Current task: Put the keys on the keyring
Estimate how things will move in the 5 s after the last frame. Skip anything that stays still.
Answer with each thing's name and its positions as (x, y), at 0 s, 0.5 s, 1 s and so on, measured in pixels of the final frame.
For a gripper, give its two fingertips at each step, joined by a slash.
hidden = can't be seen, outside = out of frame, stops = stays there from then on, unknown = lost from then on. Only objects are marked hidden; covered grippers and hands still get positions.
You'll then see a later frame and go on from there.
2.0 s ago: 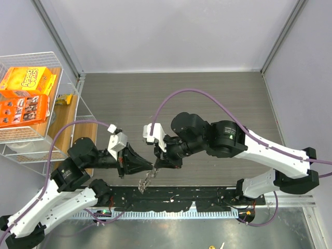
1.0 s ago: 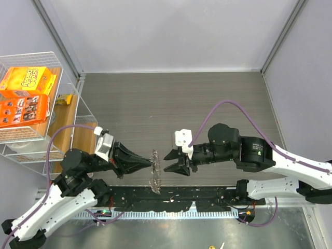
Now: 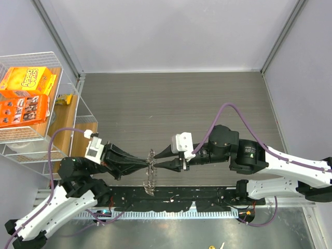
metal disc with many keyrings: (151, 172) (150, 171) (148, 171) (150, 173) (157, 178) (157, 188) (155, 186) (149, 186) (149, 185) (151, 183) (151, 181)
robot's left gripper: (148, 162)/(148, 162) (146, 161)/(146, 161) (145, 161)/(145, 161) (145, 162)/(144, 163) (142, 163)/(140, 176) (150, 165)/(149, 176) (151, 171)/(149, 180) (152, 171)/(150, 180) (151, 175)/(151, 177) (151, 176)/(151, 176) (150, 172)/(150, 172)
robot's right gripper: (154, 165)/(153, 158) (151, 166)/(150, 160) (148, 165)/(148, 165) (148, 165)/(148, 164) (160, 170)/(160, 170) (161, 184)/(161, 184) (157, 180)/(157, 180) (152, 179)/(152, 178) (153, 179)/(153, 178) (153, 177)/(153, 177) (158, 177)/(157, 170)

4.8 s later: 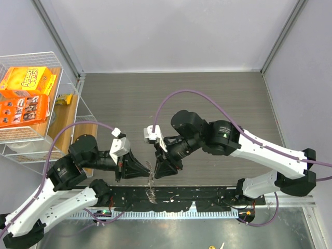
metal disc with many keyrings: (150, 182) (151, 179) (151, 179) (149, 182) (149, 182) (148, 183) (147, 185) (145, 185) (143, 183) (143, 182) (145, 177)
robot's left gripper: (150, 173)/(150, 173) (150, 170)/(150, 170) (150, 171)/(150, 171) (148, 172)/(148, 172) (148, 173)/(148, 173) (147, 175)/(147, 175) (145, 175)/(145, 175) (145, 175)/(145, 175) (144, 174)/(144, 174) (143, 171)/(143, 171) (145, 164)/(145, 164)
robot's right gripper: (156, 177)/(155, 172) (162, 177)/(162, 169) (158, 172)/(157, 162) (153, 172)/(152, 164) (153, 175)/(151, 168) (150, 176)/(149, 173) (150, 177)/(149, 175) (149, 178)/(149, 177) (148, 181)/(146, 175) (152, 177)/(151, 167) (149, 174)/(149, 166)

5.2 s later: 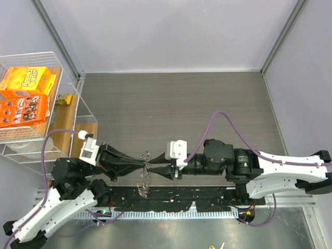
metal disc with many keyrings: (145, 174) (144, 174) (144, 173) (142, 174) (141, 175) (145, 177) (155, 184) (160, 187) (158, 188) (154, 188) (150, 189)
robot's left gripper: (144, 162)/(144, 162) (144, 162)/(144, 162) (143, 162)/(143, 162) (142, 162)/(142, 162) (142, 163)/(142, 163) (144, 166)/(143, 171) (142, 166)/(139, 178) (151, 172)/(149, 182) (152, 175)/(149, 184) (151, 177)/(150, 183) (151, 179)/(150, 181)
robot's right gripper: (148, 169)/(148, 162) (146, 168)/(147, 161) (144, 168)/(144, 165) (143, 168)/(143, 166) (143, 169)/(143, 168) (147, 170)/(147, 169) (158, 177)/(158, 176) (165, 184)/(165, 183) (158, 184)/(158, 183) (154, 183)/(154, 182) (153, 183)/(153, 182)

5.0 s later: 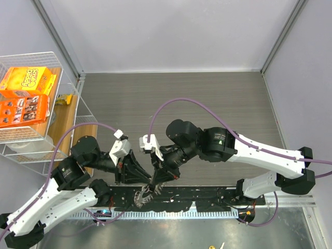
metal disc with many keyrings: (150, 189) (150, 186) (149, 185) (148, 181) (146, 179) (144, 181) stops
robot's left gripper: (151, 179)/(150, 181) (152, 179)/(152, 179) (147, 176)/(147, 176) (147, 171)/(147, 171) (145, 170)/(145, 170) (144, 170)/(144, 170) (144, 170)/(144, 170) (145, 169)/(145, 169) (144, 169)/(144, 169) (142, 170)/(142, 170) (141, 169)/(141, 169)
robot's right gripper: (153, 183)/(153, 182) (155, 183)/(154, 182) (163, 179)/(162, 170) (159, 177)/(158, 167) (153, 172)/(152, 164) (149, 172)/(149, 166) (152, 172)/(151, 167) (151, 175)/(150, 169) (148, 172)/(148, 171) (146, 174)/(146, 173) (145, 174)/(145, 173)

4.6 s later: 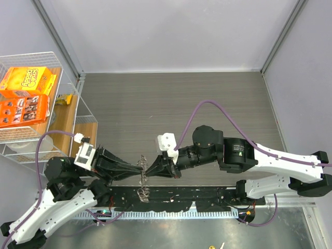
metal disc with many keyrings: (143, 178) (143, 179) (143, 180) (142, 180) (141, 179) (141, 179) (150, 185) (157, 193) (151, 188) (149, 190) (148, 189)
robot's left gripper: (141, 170)/(141, 170) (141, 169)/(141, 169) (141, 169)/(141, 169) (141, 169)/(141, 169) (140, 168)/(140, 168) (139, 168)/(139, 168) (139, 170)/(137, 181) (149, 175)/(147, 184) (148, 179)/(147, 186) (148, 182)/(148, 183) (148, 180)/(148, 180)
robot's right gripper: (146, 174)/(146, 173) (145, 174)/(145, 173) (147, 177)/(146, 170) (146, 177)/(145, 170) (143, 175)/(142, 170) (141, 172)/(141, 172) (151, 178)/(151, 177) (159, 187)/(159, 186) (153, 183)/(153, 182) (150, 183)/(150, 183) (150, 182)/(150, 181)

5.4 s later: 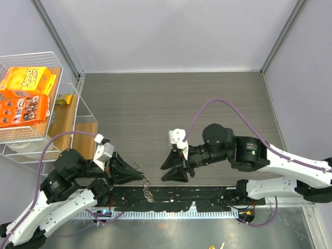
metal disc with many keyrings: (144, 182) (142, 182) (137, 180) (135, 178) stops
robot's left gripper: (143, 176)/(143, 176) (140, 174)/(140, 174) (137, 170)/(137, 170) (132, 170)/(132, 170) (130, 170)/(130, 170) stops
robot's right gripper: (162, 179)/(160, 169) (156, 180)/(154, 170) (147, 171)/(147, 164) (142, 168)/(141, 163) (137, 170)/(137, 165) (138, 168)/(138, 164) (140, 169)/(139, 165) (136, 172)/(136, 168) (136, 171)/(136, 170) (135, 172)/(135, 171) (139, 173)/(139, 163)

